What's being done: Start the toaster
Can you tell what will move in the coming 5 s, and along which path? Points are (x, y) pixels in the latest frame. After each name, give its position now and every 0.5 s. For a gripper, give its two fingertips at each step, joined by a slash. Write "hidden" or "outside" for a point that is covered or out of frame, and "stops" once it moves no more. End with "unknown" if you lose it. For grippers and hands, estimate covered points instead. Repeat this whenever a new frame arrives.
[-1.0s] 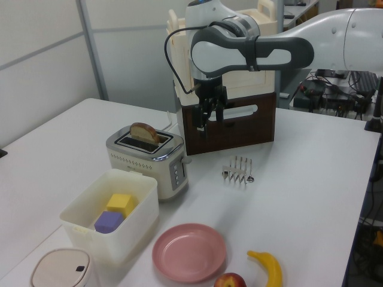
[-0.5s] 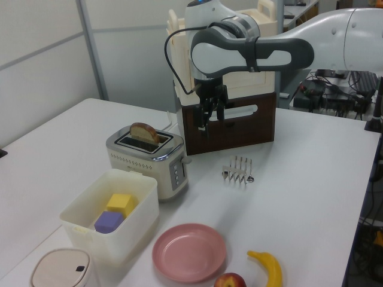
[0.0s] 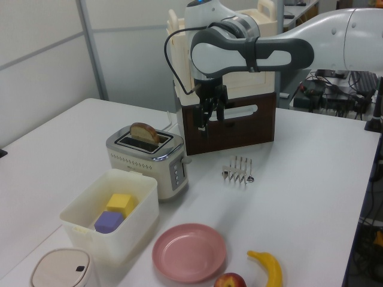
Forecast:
slice of bread: (145, 139) (145, 139) (145, 139) (145, 139) (145, 139) (145, 139) (145, 139) (145, 139) (145, 140) (146, 145) (146, 149)
silver toaster lever: (187, 160) (187, 160) (187, 160) (187, 160) (187, 160) (187, 160) (187, 160) (187, 160) (187, 163) (187, 169) (188, 175)
gripper: (220, 120)/(205, 135) (217, 127)/(210, 134) (214, 134)/(213, 134) (205, 139)/(205, 139) (204, 145)/(204, 145) (199, 152)/(199, 153) (194, 157)/(193, 157) (191, 157)/(191, 157) (190, 160)/(190, 160) (189, 164)/(188, 165) (189, 171)/(189, 171)

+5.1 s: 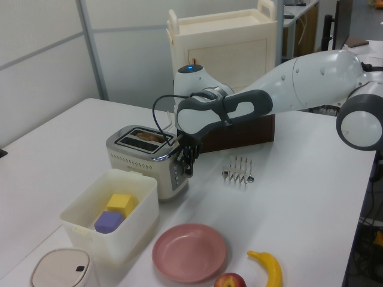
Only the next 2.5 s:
slice of bread: (147, 150) (147, 151) (147, 151) (145, 140) stops
silver toaster lever: (188, 176) (188, 178) (188, 176) (187, 163) stops
gripper: (189, 172)/(189, 172) (190, 174)/(190, 174) (190, 172)/(189, 172) (188, 156)/(188, 156) (198, 142)/(198, 142) (207, 131)/(202, 136)

